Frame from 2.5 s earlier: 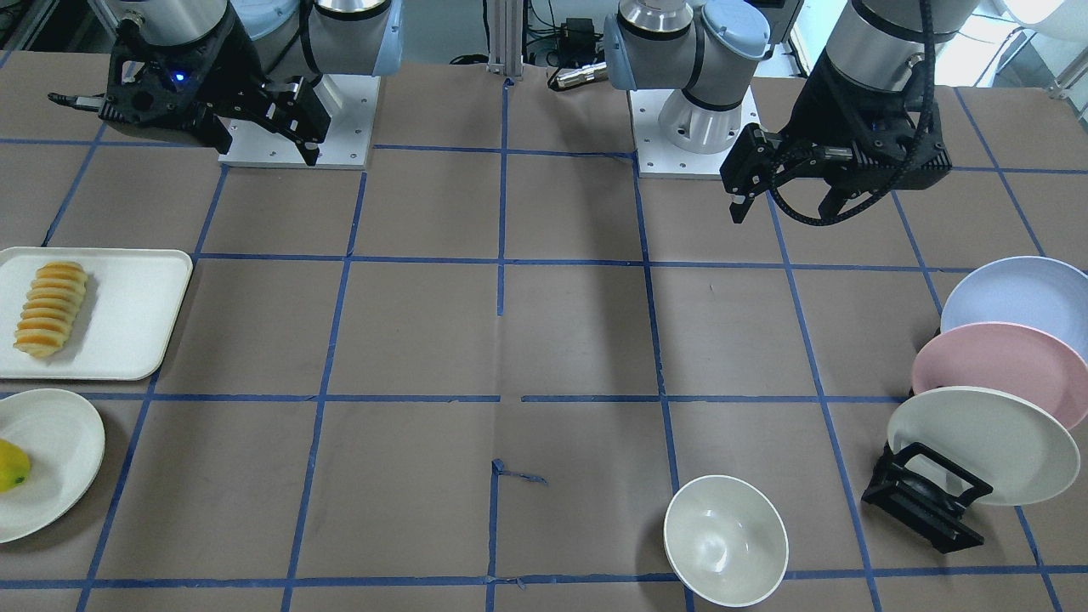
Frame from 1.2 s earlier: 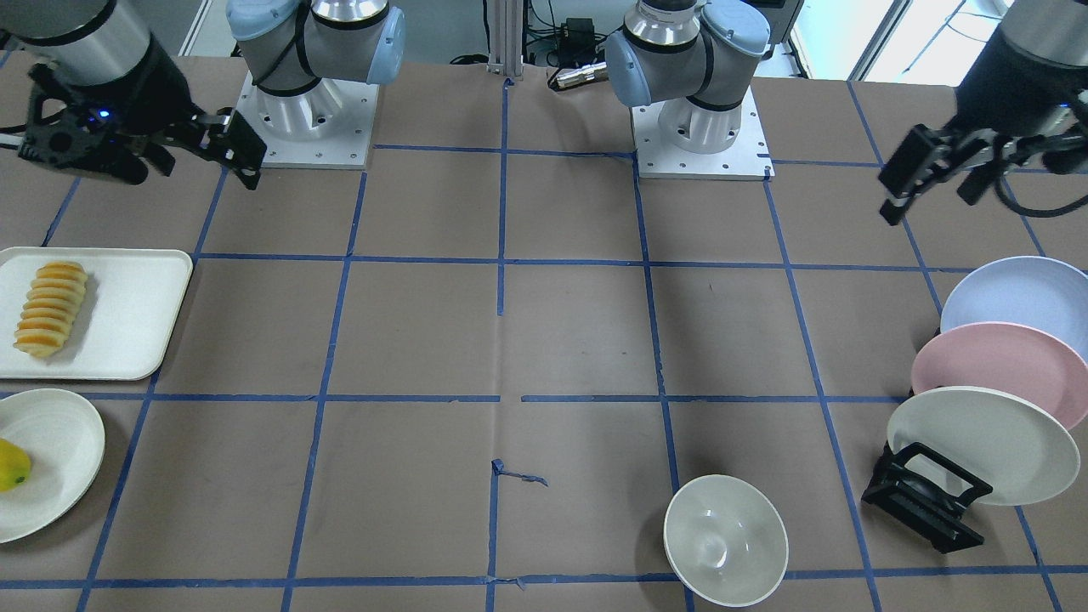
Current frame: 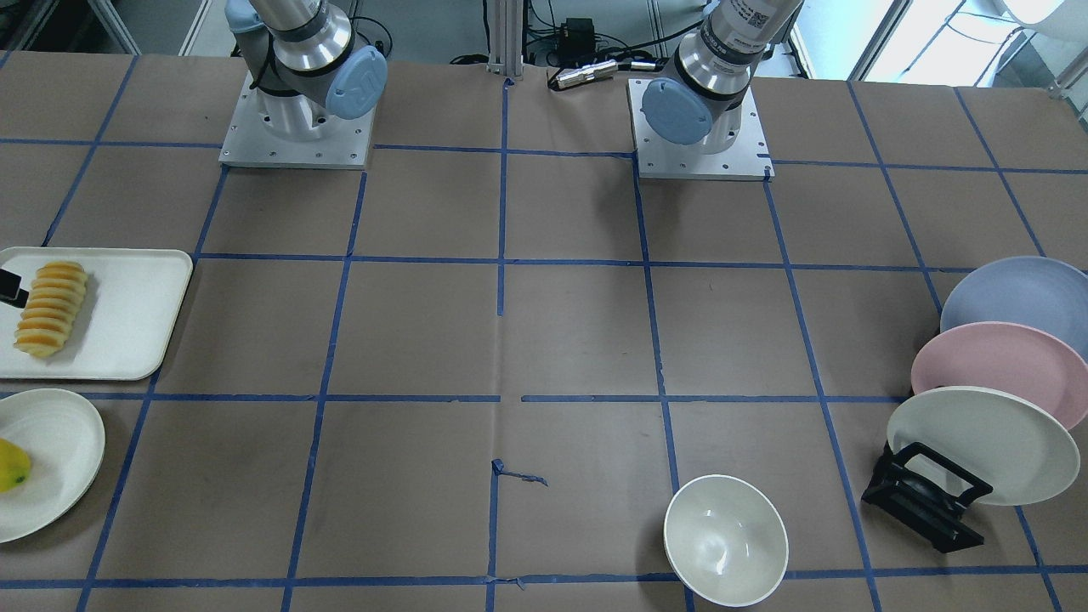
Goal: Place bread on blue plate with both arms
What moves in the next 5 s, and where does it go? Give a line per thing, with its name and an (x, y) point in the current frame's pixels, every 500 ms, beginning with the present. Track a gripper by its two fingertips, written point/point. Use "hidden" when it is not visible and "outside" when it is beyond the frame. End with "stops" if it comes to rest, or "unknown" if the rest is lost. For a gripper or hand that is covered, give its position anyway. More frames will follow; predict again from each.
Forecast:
ridged yellow bread: (51, 308) (51, 308) (51, 308) (51, 308) (51, 308) (39, 299) (18, 283) (19, 266) (64, 247) (110, 229) (164, 240)
blue plate: (1022, 313) (1022, 313) (1022, 313) (1023, 311) (1026, 309) (1038, 300) (1059, 286) (1047, 271) (968, 252) (890, 233) (774, 269)
robot's left gripper: outside outside/(1065, 293) (1075, 271)/(1063, 288) (1069, 279)/(1067, 282) (1078, 275)/(1077, 277) (1085, 272)/(1085, 272) outside outside (1072, 170)/(1072, 170) (977, 218)/(977, 218) (821, 302)/(821, 302)
robot's right gripper: (24, 301)/outside (35, 321)/outside (61, 324)/outside (73, 315)/(12, 311) (71, 314)/(17, 310) (53, 314)/(34, 313) (2, 308)/outside outside (39, 262)/(32, 261) (101, 236)/(94, 235) (186, 222)/(179, 221)

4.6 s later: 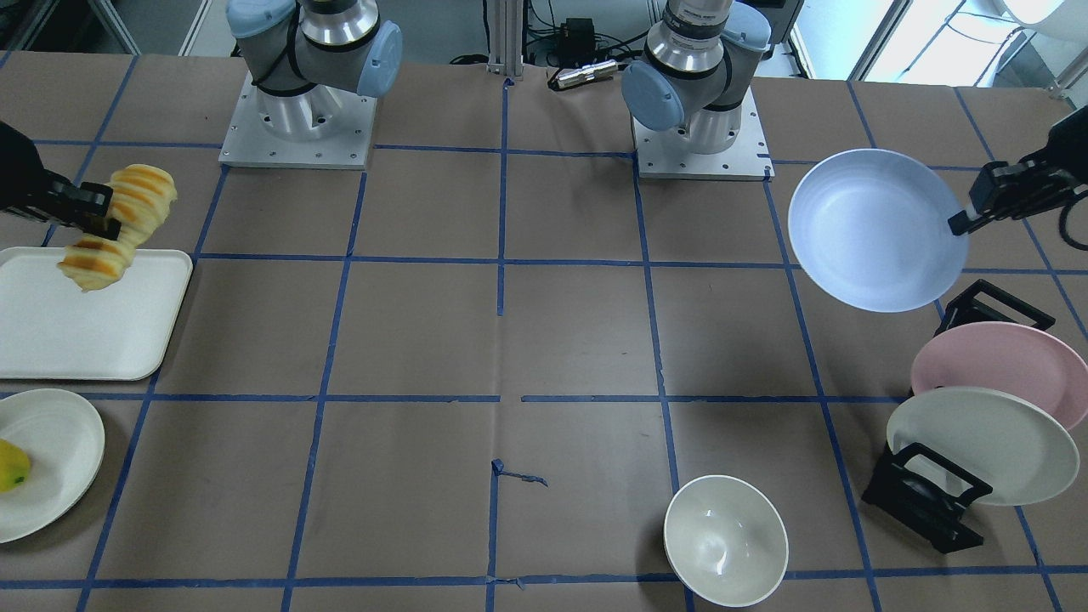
ridged yellow bread: (117, 226) (174, 243) (230, 259) (289, 278) (357, 305) (425, 332) (471, 349) (508, 363) stops
blue plate: (877, 229) (754, 277) (630, 325) (532, 363) (521, 369) (511, 374) stops
robot's left gripper: (956, 230)/(956, 230) (792, 316)/(792, 316) (660, 369)/(660, 369) (595, 385)/(595, 385) (570, 395)/(570, 395) (607, 407)/(571, 390) (691, 351)/(622, 329) (738, 249)/(658, 236) (758, 239)/(675, 235) (766, 241)/(683, 239) (765, 244)/(682, 241)
robot's right gripper: (116, 232)/(109, 231) (197, 221)/(190, 220) (230, 238)/(222, 237) (285, 285)/(278, 284) (364, 318)/(358, 318) (429, 339)/(422, 339) (488, 356)/(482, 356) (517, 361)/(512, 361) (518, 369)/(512, 369) (526, 368)/(501, 368) (536, 367)/(474, 367)

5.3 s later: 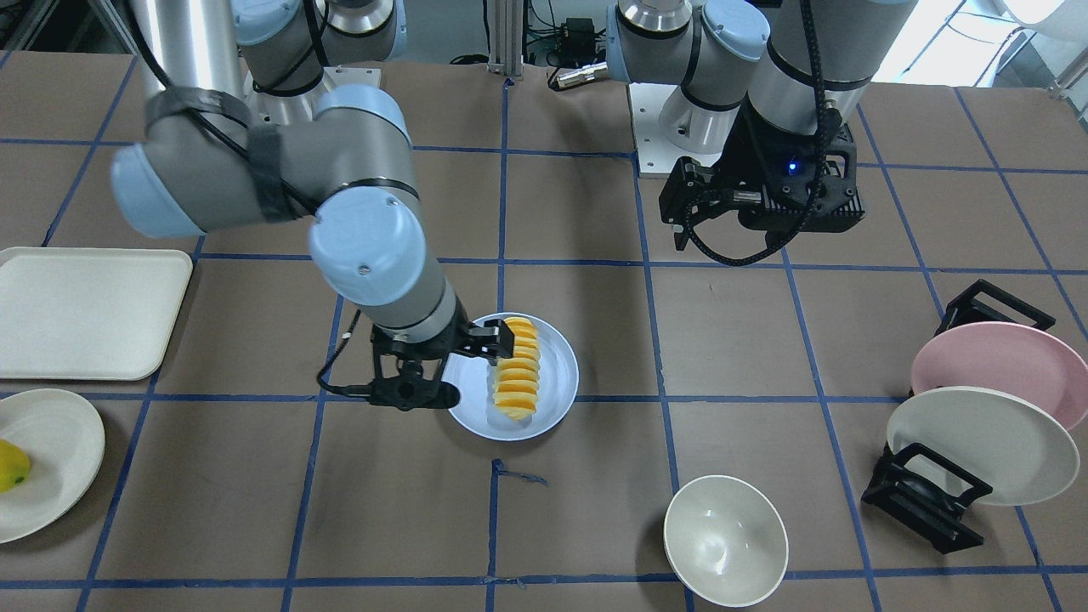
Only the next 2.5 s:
robot's right gripper: (489, 355)/(421, 352) (342, 275)/(266, 270) (292, 184)/(210, 175) (309, 194)/(229, 184) (314, 198)/(233, 188) (314, 187)/(232, 178)

